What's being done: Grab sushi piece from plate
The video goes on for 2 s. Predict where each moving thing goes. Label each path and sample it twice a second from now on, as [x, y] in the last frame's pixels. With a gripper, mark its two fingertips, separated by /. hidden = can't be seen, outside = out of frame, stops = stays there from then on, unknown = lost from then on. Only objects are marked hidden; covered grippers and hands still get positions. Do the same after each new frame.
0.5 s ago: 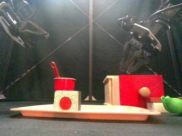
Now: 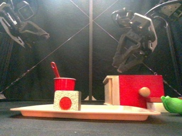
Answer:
right gripper: [119, 71]/[114, 66] [96, 76]/[93, 66] [82, 85]/[76, 77] [66, 95]/[68, 94] [67, 98]/[69, 97]

